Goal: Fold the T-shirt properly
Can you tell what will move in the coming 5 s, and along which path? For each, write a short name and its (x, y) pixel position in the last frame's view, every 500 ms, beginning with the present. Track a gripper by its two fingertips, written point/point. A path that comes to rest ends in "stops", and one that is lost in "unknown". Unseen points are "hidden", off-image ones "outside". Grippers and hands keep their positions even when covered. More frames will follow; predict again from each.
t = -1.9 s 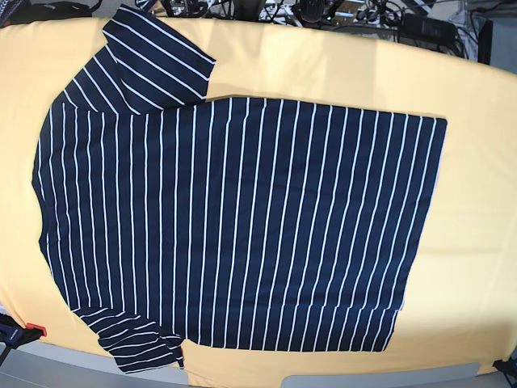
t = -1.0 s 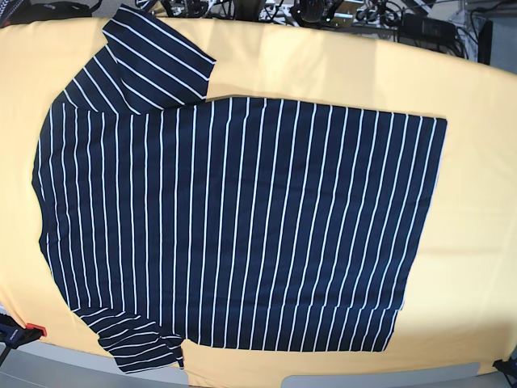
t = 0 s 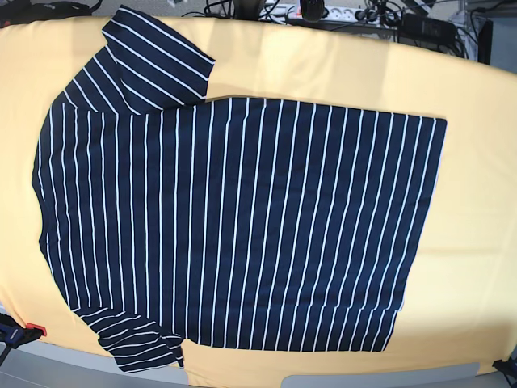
robot's left gripper: outside outside (398, 17)/(398, 17) (413, 44)/(413, 44) (444, 98)/(443, 98) (456, 136)/(439, 100) (439, 148)/(435, 111) (434, 154)/(432, 144) (420, 164)/(419, 155) stops
robot's right gripper: outside outside outside (96, 26)/(95, 27) (108, 72)/(107, 73) (103, 72)/(102, 73) (103, 72)/(102, 73) (137, 34)/(120, 50) (146, 36)/(119, 61) (138, 50)/(111, 71) (122, 63)/(120, 65)

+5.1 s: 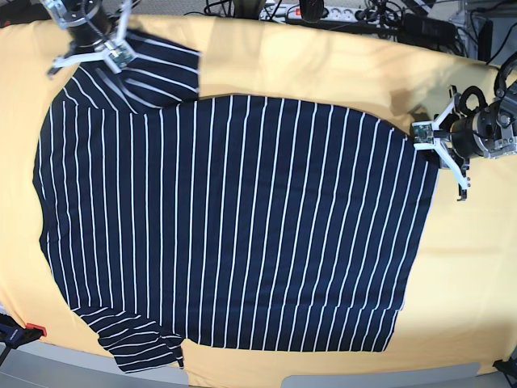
navy striped T-shirt: (217, 208) (208, 194) (205, 189) (202, 184) stops
robot's left gripper: (423, 163)/(422, 155) (437, 145)/(437, 145) (439, 123)/(439, 123) (426, 125)/(427, 90) (421, 115)/(425, 82) (414, 137)/(417, 104) (402, 145)/(404, 111) (404, 147)/(405, 113) (409, 159)/(408, 125) (410, 133)/(410, 132) (411, 137)/(412, 130)
robot's right gripper: (114, 69)/(112, 70) (82, 46)/(80, 48) (77, 35)/(75, 37) (77, 38)/(75, 40) stops

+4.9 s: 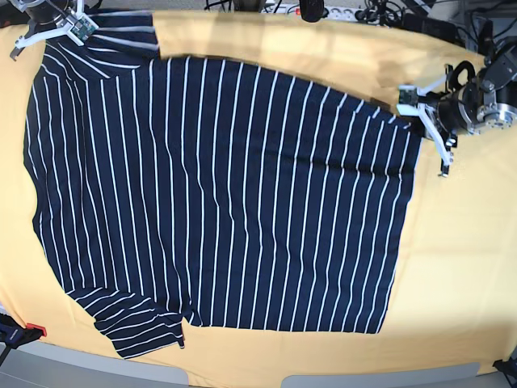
navy striped T-shirt: (200, 185) (201, 176) (202, 166) (203, 170) (204, 183) (205, 195) (205, 208) stops
robot's left gripper: (412, 139)/(412, 135) (415, 128)/(416, 126) (427, 105)/(428, 103) (436, 67)/(436, 65) (431, 83)/(431, 81) (408, 152)/(407, 150) (399, 203)/(399, 202) (399, 213)/(398, 212) (396, 228)/(395, 224) (415, 228)/(408, 188) (413, 179)/(411, 140)
robot's right gripper: (77, 39)/(75, 41) (73, 36)/(72, 38) (71, 12)/(69, 14) (71, 6)/(70, 8) (65, 39)/(63, 41) (75, 112)/(73, 115) (61, 167)/(59, 168) (64, 177)/(62, 179) (70, 183)/(68, 184) (78, 174)/(54, 197) (73, 115)/(53, 141)

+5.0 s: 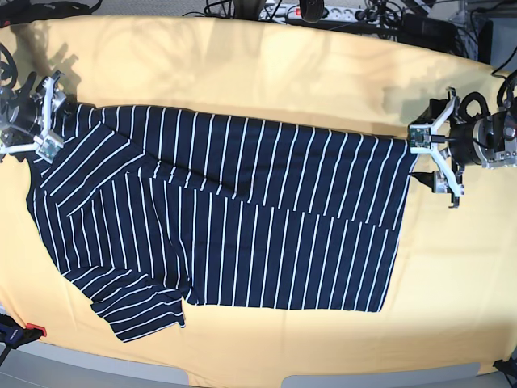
navy striped T-shirt: (205, 212) (205, 212) (205, 212) (205, 212) (203, 213) (202, 213) (203, 206) (205, 189) (217, 174) (217, 161) (219, 152)
robot's left gripper: (413, 179)/(411, 140) (423, 182)/(420, 146) (411, 182)/(407, 150) (403, 173)/(402, 147) (401, 190)/(401, 188) (398, 191)/(398, 188) (410, 184)/(410, 181) (425, 160)/(425, 157) (436, 118)/(436, 115) (432, 110)/(433, 107) (431, 124)/(436, 91)
robot's right gripper: (73, 115)/(53, 141) (76, 104)/(56, 130) (77, 104)/(57, 131) (78, 106)/(58, 132) (54, 101)/(36, 127) (41, 111)/(30, 124) (23, 118)/(21, 120) (25, 87)/(23, 89) (29, 80)/(28, 81) (24, 54)/(22, 56) (29, 51)/(23, 61)

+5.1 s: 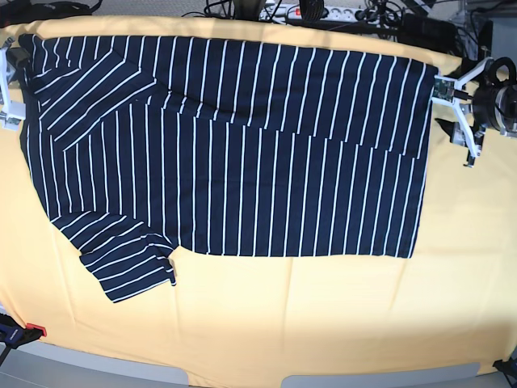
navy striped T-shirt: (220, 150) (220, 150) (220, 150) (220, 150) (220, 150) (220, 150) (220, 150) (220, 152) (219, 161) (217, 165) (213, 153)
robot's left gripper: (437, 125)/(442, 92) (445, 183)/(440, 146) (468, 278)/(447, 269) (408, 253)/(392, 254) (383, 247)/(382, 247) (380, 247)/(379, 247) (379, 247)/(378, 247) (379, 247)/(379, 247) (388, 270)/(387, 269) (381, 281)/(381, 281) (374, 244)/(374, 244)
robot's right gripper: (27, 53)/(20, 65) (3, 127)/outside (10, 156)/outside (13, 158)/outside (39, 165)/(24, 183) (65, 230)/(42, 234) (61, 228)/(42, 223) (68, 233)/(66, 232) (61, 257)/(59, 257) (66, 253)/(65, 252) (56, 223)/(54, 223)

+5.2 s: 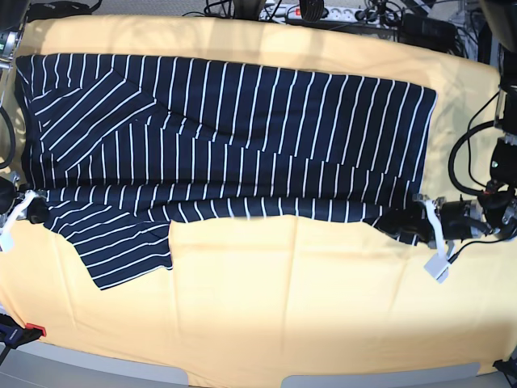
navy striped T-shirt: (211, 148) (208, 140) (208, 135) (208, 132) (208, 131) (208, 131) (209, 129) (215, 123) stops
robot's left gripper: (384, 230)/(383, 230) (398, 198)/(397, 197) (400, 131)/(400, 130) (406, 135)/(396, 119) (408, 138)/(397, 122) (406, 130)/(395, 114) (407, 135)/(396, 119) (426, 174)/(414, 158) (440, 190)/(427, 175) (444, 190)/(431, 174) (480, 194)/(466, 177)
robot's right gripper: (51, 222)/(49, 222) (53, 212)/(52, 212) (56, 197)/(54, 197) (53, 221)/(34, 224) (101, 228)/(78, 231) (119, 228)/(101, 228) (123, 238)/(122, 238) (129, 148)/(128, 150) (99, 108)/(98, 110) (83, 93)/(82, 94) (76, 83)/(59, 107)

